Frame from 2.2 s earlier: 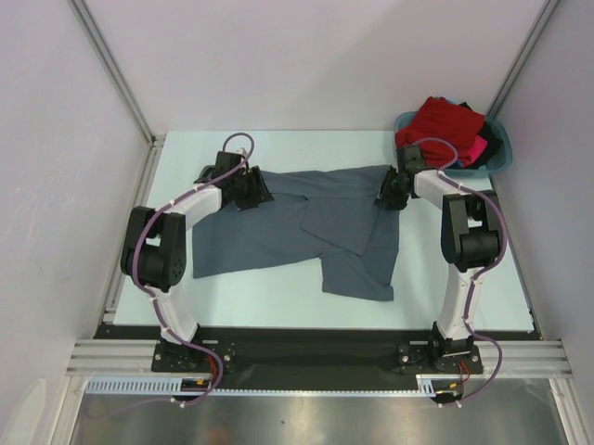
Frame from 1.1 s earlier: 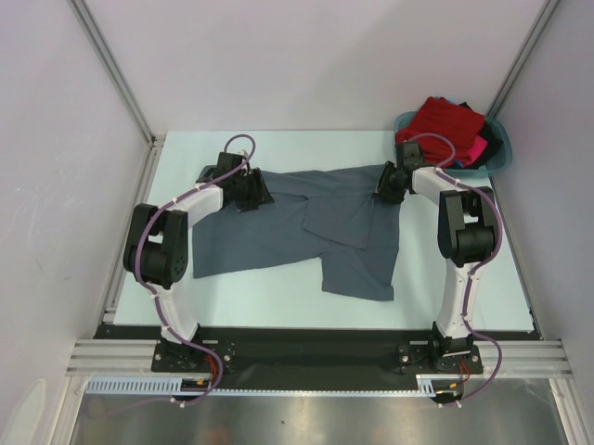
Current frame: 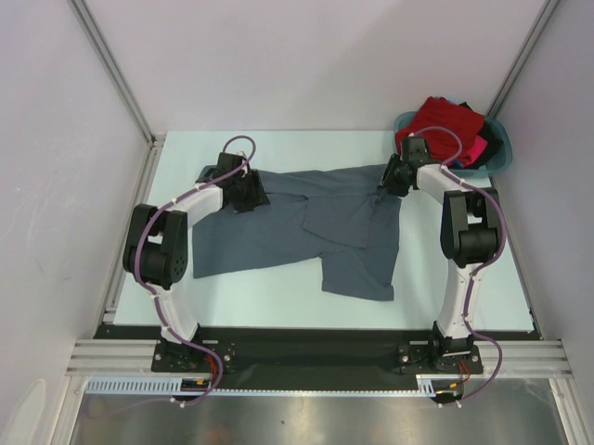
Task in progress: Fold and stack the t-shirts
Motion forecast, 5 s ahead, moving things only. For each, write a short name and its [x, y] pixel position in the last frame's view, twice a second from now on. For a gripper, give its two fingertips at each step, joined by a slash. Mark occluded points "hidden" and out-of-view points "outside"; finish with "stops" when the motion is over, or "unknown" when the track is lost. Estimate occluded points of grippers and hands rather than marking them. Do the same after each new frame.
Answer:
robot's left gripper: [254, 208]/[269, 203] [247, 211]/[264, 206] [209, 224]/[238, 212] [199, 279]/[225, 262] [185, 280]/[212, 262] [193, 285]/[218, 267] [189, 287]/[214, 269] [196, 281]/[216, 267] [200, 278]/[210, 272] [204, 274]/[204, 274] [204, 272]/[204, 272]
robot's right gripper: [379, 187]/[388, 192] [379, 187]/[388, 192] [389, 196]/[401, 201] [387, 257]/[401, 262] [389, 267]/[404, 273] [385, 274]/[399, 279] [383, 292]/[397, 298] [381, 295]/[395, 301] [379, 293]/[392, 298] [378, 289]/[386, 292] [380, 288]/[380, 288]

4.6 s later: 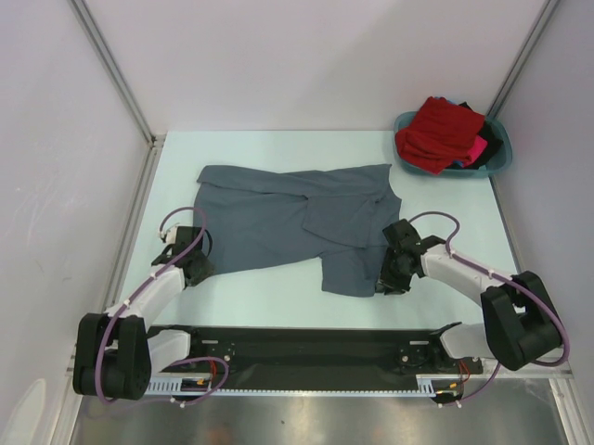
grey-blue t-shirt: [301, 223] [301, 223] [301, 222] [300, 218] [298, 210] [295, 205] stops
robot's left gripper: [204, 274]/[204, 274] [204, 272]/[204, 272] [201, 267]/[201, 267] [198, 250]/[198, 250] [199, 225]/[199, 225] [201, 208]/[201, 208] [194, 203]/[208, 195] [209, 204]/[225, 195] [217, 206]/[233, 198] stops
robot's right gripper: [378, 289]/[385, 292] [381, 287]/[381, 287] [382, 277]/[382, 277] [383, 248]/[383, 248] [388, 211]/[388, 211] [389, 177]/[389, 177] [382, 175]/[392, 178] [359, 194]/[367, 197] [351, 209]/[362, 212] [353, 215]/[358, 216] [351, 208]/[351, 208]

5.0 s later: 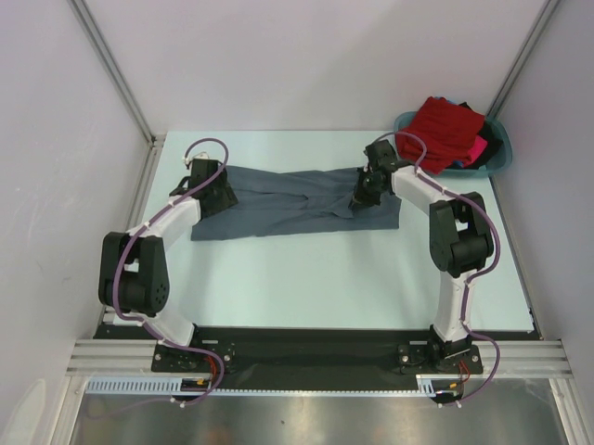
grey-blue t-shirt: [293, 201] [293, 201] [293, 200] [293, 200] [293, 200] [294, 201] [293, 208] [300, 226] [312, 239] stops
robot's left gripper: [217, 209]/[233, 201] [218, 212]/[234, 204] [221, 215]/[236, 208] [224, 205]/[243, 197] [237, 172]/[256, 166] [240, 187]/[257, 181] [238, 217]/[256, 212] [249, 258]/[268, 253] [297, 291]/[317, 292] [260, 216]/[293, 213] [248, 182]/[275, 176]
robot's right gripper: [350, 207]/[350, 207] [336, 165]/[336, 165] [336, 174]/[358, 180] [351, 162]/[375, 166] [350, 198]/[372, 201] [346, 197]/[368, 201] [338, 188]/[361, 191] [326, 182]/[348, 183] [313, 177]/[333, 178] [323, 155]/[344, 154] [350, 176]/[374, 179]

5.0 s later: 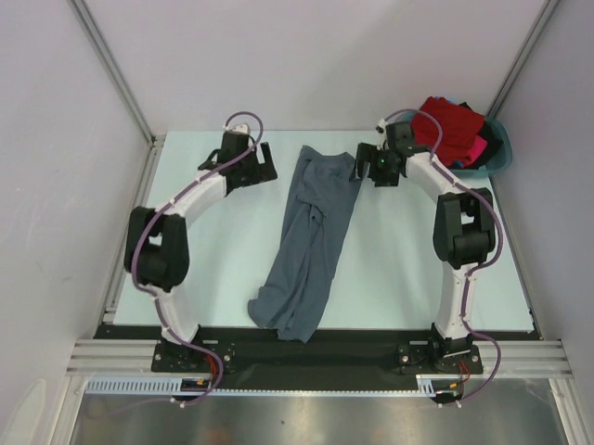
grey-blue t-shirt: [310, 241] [310, 241] [310, 241] [310, 241] [309, 242] [309, 242] [307, 242] [298, 226] stops
robot's left gripper: [248, 181]/[275, 174] [247, 175]/[267, 165] [260, 163]/[273, 152] [287, 166]/[303, 158] [294, 167]/[308, 163] [303, 166]/[303, 166] [299, 157]/[299, 157] [278, 138]/[278, 138] [258, 155]/[279, 146] [257, 203]/[281, 194] [248, 271]/[273, 261]
robot's right gripper: [352, 179]/[375, 184] [366, 178]/[388, 186] [354, 173]/[373, 182] [350, 169]/[367, 178] [351, 170]/[363, 177] [351, 174]/[351, 175] [343, 165]/[343, 165] [343, 148]/[347, 150] [342, 153]/[352, 158] [342, 201]/[355, 206] [335, 275]/[350, 277]

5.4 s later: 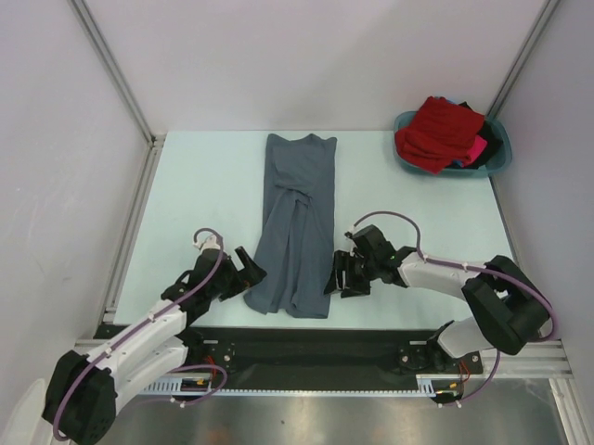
grey-blue t-shirt: [296, 228] [297, 231] [299, 235] [300, 237] [300, 237] [300, 237] [300, 237] [300, 237] [300, 240] stops
robot's left gripper: [240, 285]/[264, 272] [254, 286]/[270, 277] [264, 298]/[264, 298] [253, 307]/[275, 296] [235, 282]/[261, 270] [230, 284]/[256, 272] [229, 286]/[254, 274] [228, 287]/[254, 274] [229, 288]/[255, 276] [230, 289]/[256, 277] [236, 292]/[262, 281]
robot's right gripper: [325, 292]/[340, 295] [316, 298]/[321, 299] [333, 301]/[333, 301] [345, 297]/[365, 297] [300, 289]/[311, 289] [282, 309]/[290, 309] [274, 316]/[282, 316] [271, 313]/[272, 313] [272, 313]/[272, 313] [292, 318]/[292, 318] [301, 319]/[316, 316]

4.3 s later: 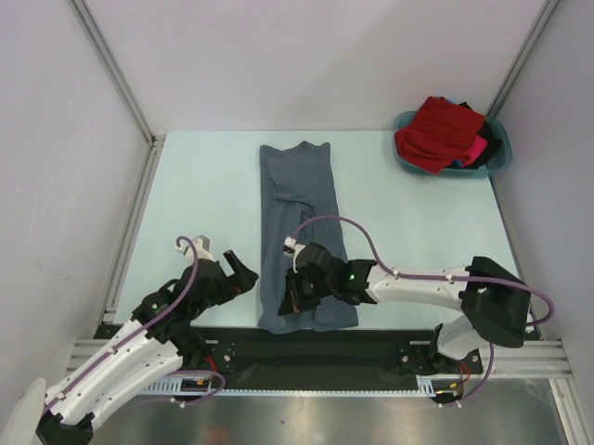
robot's left gripper: [230, 287]/[255, 275] [232, 289]/[258, 277] [241, 302]/[267, 293] [254, 328]/[274, 325] [246, 318]/[265, 313] [253, 321]/[270, 317] [267, 322]/[272, 321] [256, 324]/[272, 321] [265, 323]/[267, 322] [277, 320]/[277, 320] [278, 323]/[281, 322]
robot's right gripper: [280, 313]/[280, 313] [302, 320]/[305, 319] [289, 302]/[306, 297] [303, 265]/[319, 261] [311, 270]/[326, 266] [309, 269]/[324, 266] [312, 271]/[327, 268] [312, 271]/[326, 268] [312, 272]/[326, 269] [310, 275]/[324, 272] [311, 277]/[325, 274]

